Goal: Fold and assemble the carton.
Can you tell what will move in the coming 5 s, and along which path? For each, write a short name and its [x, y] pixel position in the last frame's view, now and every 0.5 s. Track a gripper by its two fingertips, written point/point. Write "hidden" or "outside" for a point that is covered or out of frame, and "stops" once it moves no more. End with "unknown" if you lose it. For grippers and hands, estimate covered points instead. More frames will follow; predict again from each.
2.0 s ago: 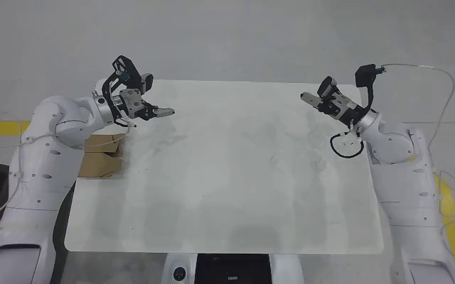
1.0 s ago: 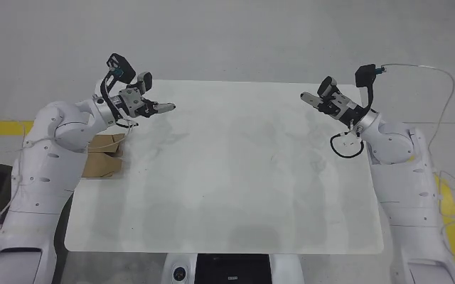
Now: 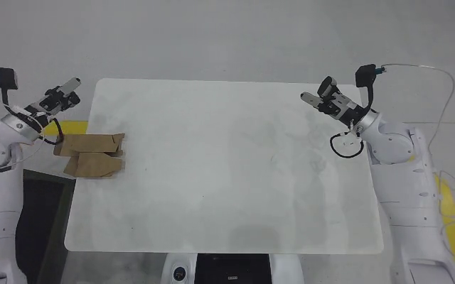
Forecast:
brown cardboard carton: [91, 154] [91, 154] [91, 154] [92, 152] [92, 147] [97, 138] [119, 107] [160, 103] [196, 118] [212, 124] [216, 122]
robot's left gripper: [72, 93]/[77, 80] [28, 127]/[26, 105] [40, 154]/[30, 127] [61, 163]/[50, 137] [71, 155]/[61, 134] [60, 122]/[59, 122] [73, 71]/[73, 71] [148, 64]/[148, 63] [198, 78]/[198, 77] [218, 87]/[218, 87] [224, 81]/[224, 81]
robot's right gripper: [301, 97]/[318, 81] [301, 97]/[318, 81] [301, 97]/[318, 81] [301, 97]/[318, 81] [302, 97]/[318, 81] [302, 97]/[318, 81] [302, 97]/[318, 81] [302, 97]/[318, 81] [298, 100]/[314, 83] [264, 110]/[259, 93] [235, 126]/[229, 105]

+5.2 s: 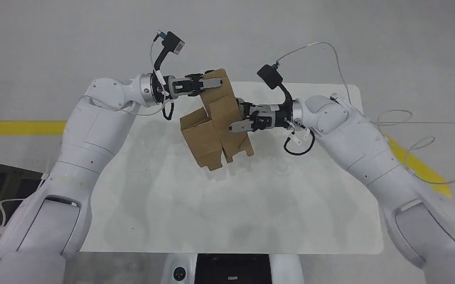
brown cardboard carton: [217, 121] [217, 124] [226, 116] [249, 90] [250, 74] [246, 76] [244, 89] [243, 110] [243, 130] [245, 136] [247, 137]
robot's left gripper: [223, 81]/[223, 81] [224, 85]/[224, 85] [212, 67]/[209, 69] [204, 78]/[205, 85] [218, 96]/[219, 102] [220, 94]/[222, 95] [219, 94]/[219, 94] [209, 103]/[209, 103] [212, 134]/[212, 134] [218, 139]/[218, 139] [220, 139]/[220, 139]
robot's right gripper: [233, 130]/[226, 109] [222, 124]/[222, 122] [230, 116]/[230, 116] [259, 83]/[259, 83] [257, 69]/[257, 69] [252, 72]/[252, 72] [253, 80]/[253, 79] [277, 96]/[271, 91] [280, 119]/[270, 118] [281, 130]/[270, 129] [266, 130]/[266, 130]

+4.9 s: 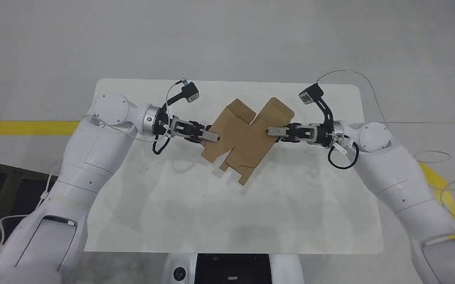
brown cardboard carton: [247, 138] [249, 129] [250, 110] [245, 99] [244, 96] [240, 96] [238, 93] [238, 89] [219, 103] [223, 115] [227, 122]
robot's left gripper: [220, 139]/[220, 139] [217, 129]/[217, 128] [205, 104]/[210, 97] [205, 104]/[209, 93] [206, 100]/[204, 83] [205, 98]/[203, 77] [210, 96]/[211, 88] [211, 93]/[211, 93] [203, 95]/[203, 95] [213, 113]/[213, 113] [217, 121]/[217, 121]
robot's right gripper: [267, 131]/[265, 131] [267, 126]/[267, 126] [267, 108]/[267, 108] [262, 97]/[262, 97] [259, 97]/[259, 97] [256, 96]/[256, 96] [255, 96]/[255, 96] [255, 93]/[255, 94] [274, 103]/[271, 94] [251, 118]/[242, 109] [249, 116]/[247, 111]

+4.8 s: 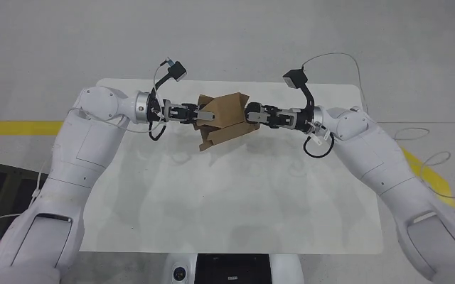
brown cardboard carton: [227, 119] [226, 126] [227, 128] [229, 129] [231, 131] [234, 132] [236, 126] [236, 122] [236, 118] [243, 114] [244, 113]
robot's left gripper: [215, 117]/[215, 117] [217, 125]/[217, 125] [216, 124]/[216, 124] [214, 126]/[214, 126] [214, 130]/[214, 130] [213, 131]/[213, 134] [209, 119]/[201, 123] [218, 113]/[205, 110] [224, 114]/[215, 113] [220, 109]/[211, 108] [213, 111]/[208, 113]
robot's right gripper: [248, 117]/[245, 112] [245, 116]/[242, 112] [239, 122]/[237, 119] [238, 120]/[236, 120] [230, 124]/[229, 124] [230, 124]/[230, 124] [234, 117]/[234, 117] [229, 114]/[229, 113] [224, 112]/[224, 112] [236, 106]/[236, 106] [240, 105]/[240, 105]

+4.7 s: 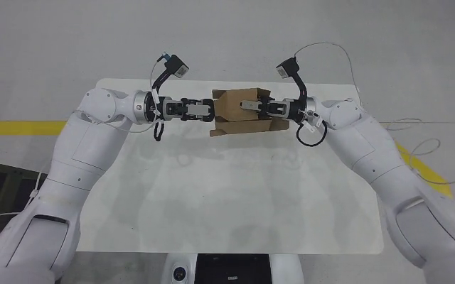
brown cardboard carton: [245, 112] [243, 113] [241, 114] [239, 114] [235, 114] [231, 115] [229, 125] [225, 133] [226, 130] [235, 117] [237, 108]
robot's left gripper: [215, 110]/[208, 111] [212, 111]/[208, 113] [208, 103]/[202, 101] [205, 105]/[199, 103] [207, 103]/[199, 100] [207, 101]/[199, 97] [210, 96]/[201, 91] [217, 102]/[206, 98] [210, 98]/[202, 93] [209, 98]/[202, 96] [210, 106]/[201, 104]
robot's right gripper: [240, 104]/[240, 104] [240, 105]/[239, 105] [233, 112]/[233, 112] [236, 105]/[236, 104] [227, 110]/[227, 110] [226, 118]/[226, 118] [222, 130]/[222, 130] [217, 136]/[217, 136] [219, 132]/[219, 132] [230, 117]/[230, 117] [236, 101]/[235, 101]

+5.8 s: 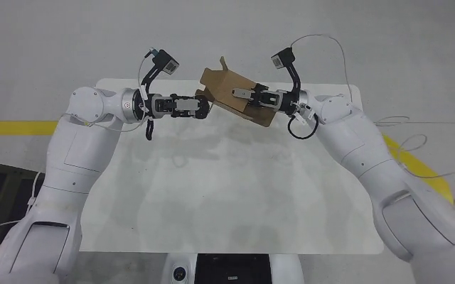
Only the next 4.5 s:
brown cardboard carton: [236, 96] [238, 103] [235, 108] [232, 113] [228, 119] [231, 114] [235, 107] [235, 107] [226, 113] [223, 115]
robot's left gripper: [208, 107]/[197, 105] [184, 93]/[184, 93] [185, 99]/[192, 103] [193, 103]/[199, 111] [199, 104]/[204, 112] [203, 103]/[208, 111] [197, 107]/[206, 115] [196, 108]/[203, 117] [197, 110]/[203, 119] [198, 112]/[203, 122]
robot's right gripper: [232, 91]/[232, 91] [235, 101]/[235, 101] [234, 113]/[234, 113] [229, 118]/[229, 118] [224, 119]/[224, 119] [222, 120]/[222, 120] [237, 102]/[237, 102] [230, 107]/[230, 107] [221, 114]/[221, 114] [218, 116]/[218, 116]

